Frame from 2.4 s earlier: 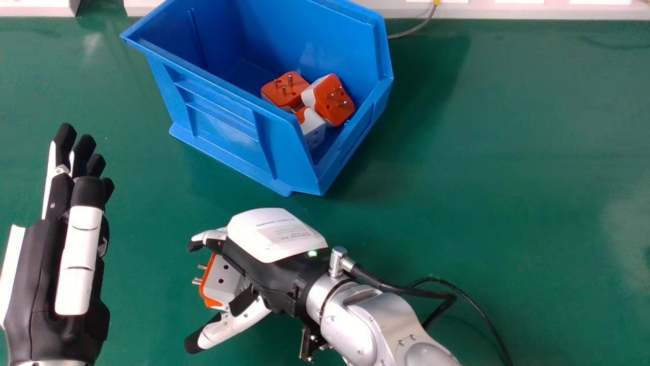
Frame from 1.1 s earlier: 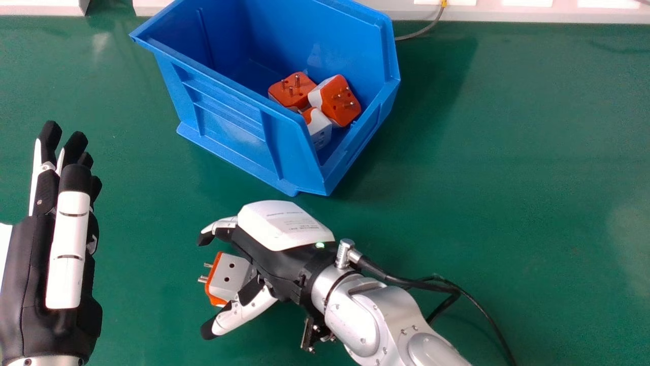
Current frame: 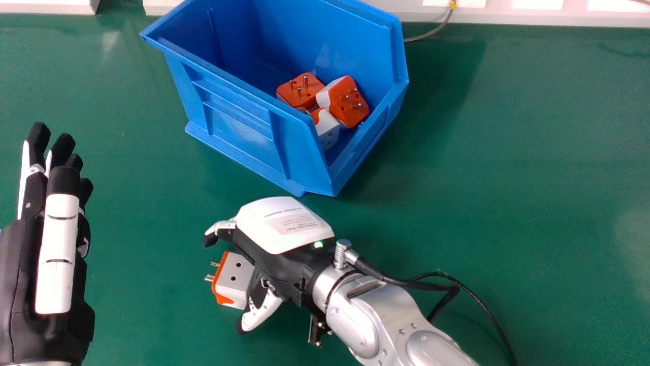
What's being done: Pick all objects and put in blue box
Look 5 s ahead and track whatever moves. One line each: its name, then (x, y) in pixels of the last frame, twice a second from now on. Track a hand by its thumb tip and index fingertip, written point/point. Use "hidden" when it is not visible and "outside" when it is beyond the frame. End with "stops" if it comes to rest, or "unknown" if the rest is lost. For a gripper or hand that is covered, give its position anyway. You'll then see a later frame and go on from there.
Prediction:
white and orange plug adapter: (234, 281) (235, 279) (239, 278) (242, 277) (250, 272) (258, 266) (283, 263) (327, 244) (384, 208) (406, 155) (380, 93)
right robot hand: (241, 328)/(207, 243) (242, 319)/(217, 251) (245, 319)/(226, 254) (246, 318)/(228, 254) (251, 316)/(234, 247) (256, 313)/(241, 241) (279, 312)/(264, 236) (319, 293)/(309, 216) (368, 255)/(368, 177) (389, 202)/(396, 121) (369, 142)/(377, 57)

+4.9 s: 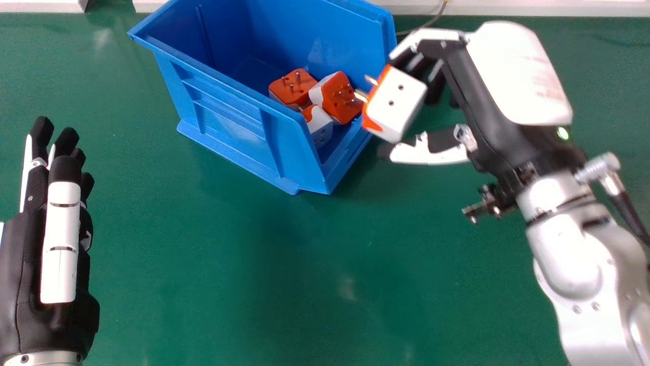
white and orange plug adapter: (394, 103) (342, 66) (300, 52) (307, 61) (320, 74) (321, 81) (320, 89) (319, 98) (312, 109) stops
left robot hand: (67, 159)/(44, 120) (64, 161)/(38, 123) (64, 160)/(36, 121) (59, 160)/(29, 121) (59, 162)/(29, 123) (63, 165)/(35, 126) (64, 167)/(38, 126) (65, 169)/(40, 125) (69, 165)/(44, 121) (76, 169)/(50, 126) (91, 174)/(63, 130)
right robot hand: (382, 151)/(391, 66) (333, 115)/(338, 30) (297, 99)/(299, 20) (306, 101)/(304, 35) (321, 112)/(316, 50) (323, 119)/(316, 58) (325, 128)/(316, 63) (327, 138)/(316, 68) (323, 138)/(317, 18) (320, 124)/(320, 2) (330, 115)/(330, 0)

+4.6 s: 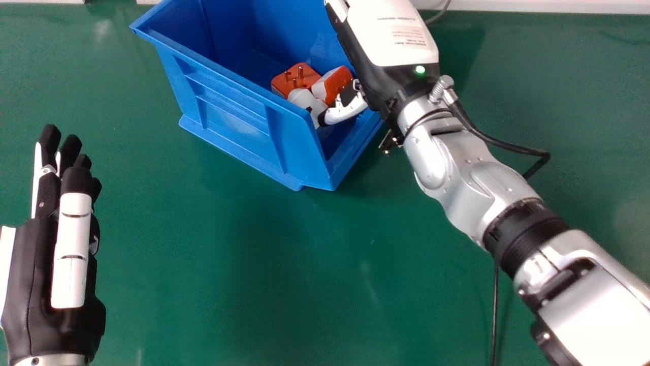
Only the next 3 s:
left robot hand: (77, 170)/(51, 128) (95, 175)/(66, 131) (105, 186)/(74, 143) (109, 196)/(77, 156) (112, 189)/(81, 145) (105, 170)/(76, 125) (88, 166)/(63, 117)
right robot hand: (320, 120)/(321, 0) (332, 113)/(332, 0) (362, 143)/(382, 13) (400, 186)/(452, 42) (425, 189)/(496, 107) (481, 171)/(486, 132) (497, 164)/(494, 126)

